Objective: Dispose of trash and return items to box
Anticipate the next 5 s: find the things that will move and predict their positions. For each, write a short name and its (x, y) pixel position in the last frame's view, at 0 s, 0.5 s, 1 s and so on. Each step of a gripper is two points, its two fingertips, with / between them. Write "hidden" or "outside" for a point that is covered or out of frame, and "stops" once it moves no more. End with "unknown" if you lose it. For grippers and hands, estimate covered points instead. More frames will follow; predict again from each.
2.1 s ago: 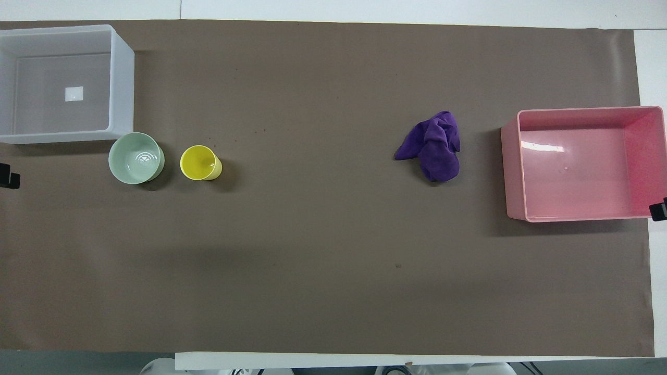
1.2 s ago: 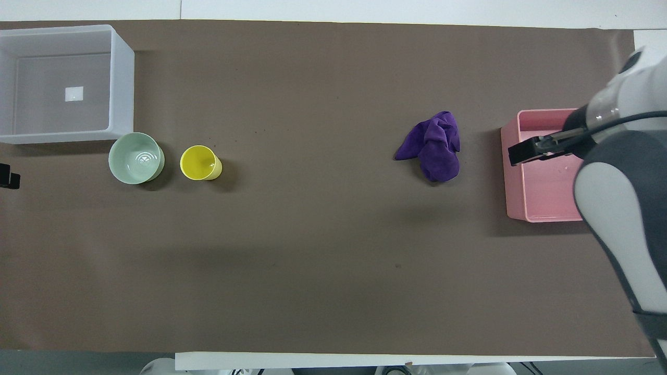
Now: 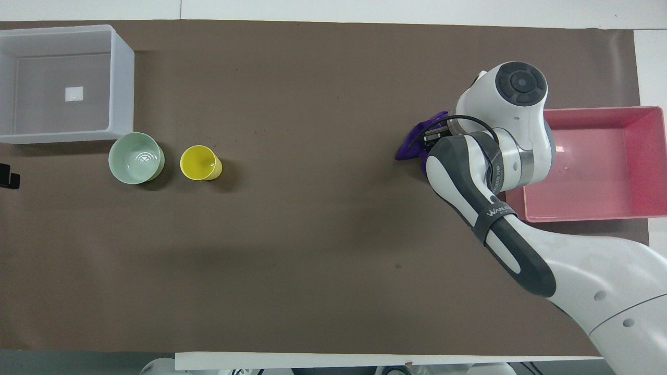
purple cloth: (432, 146) (434, 144) (505, 139) (584, 150) (624, 168) (617, 177) (615, 180) (608, 181) (568, 180) stops
robot's left gripper: (10, 178)/outside (10, 178)/outside (10, 178)/outside (10, 178)/outside (10, 178)/outside (10, 178)/outside (10, 178)/outside (10, 178)/outside (10, 178)/outside (7, 195)/outside (21, 172)/outside
robot's right gripper: (453, 140)/(425, 146) (443, 143)/(441, 143) (510, 130)/(507, 130) (636, 148)/(632, 148) (654, 166)/(651, 167) (640, 177)/(637, 177) (643, 180)/(640, 180) (646, 178)/(629, 180) outside/(620, 176) outside/(627, 183) outside/(630, 184)

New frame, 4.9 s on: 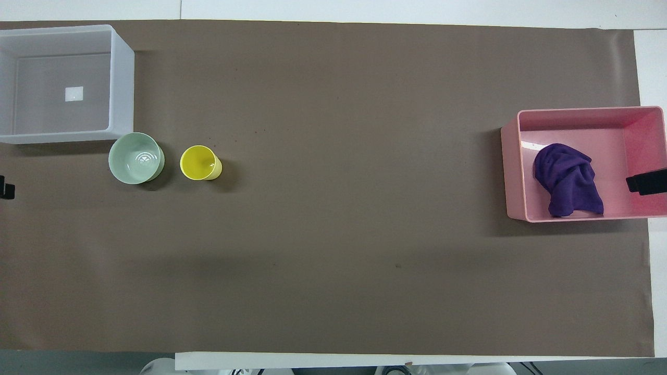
pale green bowl: (137, 158) (137, 158) (137, 158) (134, 158) (112, 148) (73, 99) (82, 80) (86, 83) stops
robot's left gripper: (4, 190)/outside (90, 150)/(46, 162) (124, 158)/(87, 171) (132, 164)/(118, 169) (90, 161)/(89, 161) (42, 102)/(41, 103) (65, 89)/(65, 90) (68, 72)/(47, 86) (97, 86)/(57, 106) (196, 159)/(161, 174) (188, 167)/(179, 171)
robot's right gripper: outside/(632, 185) outside/(620, 182) outside/(610, 159) outside/(611, 153) (650, 154)/(595, 157) (644, 153)/(589, 157) stops

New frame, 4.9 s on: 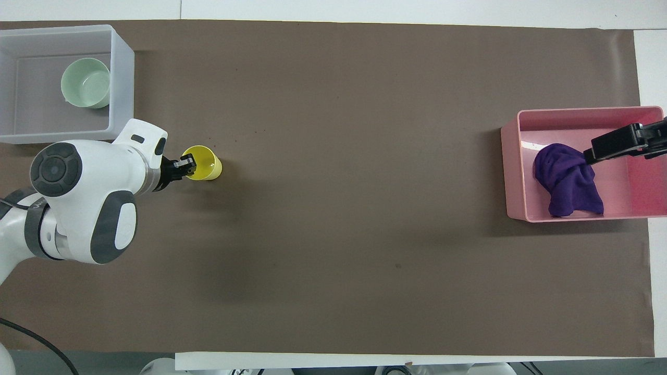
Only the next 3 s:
yellow cup: (200, 164) (181, 131) (51, 77) (59, 72) (76, 79) (78, 85) (77, 86)
robot's left gripper: (189, 168)/(178, 173) (162, 134)/(161, 135) (21, 81)/(20, 82) (30, 69)/(28, 70) (66, 90)/(64, 90) (39, 77)/(16, 86) (44, 110)/outside

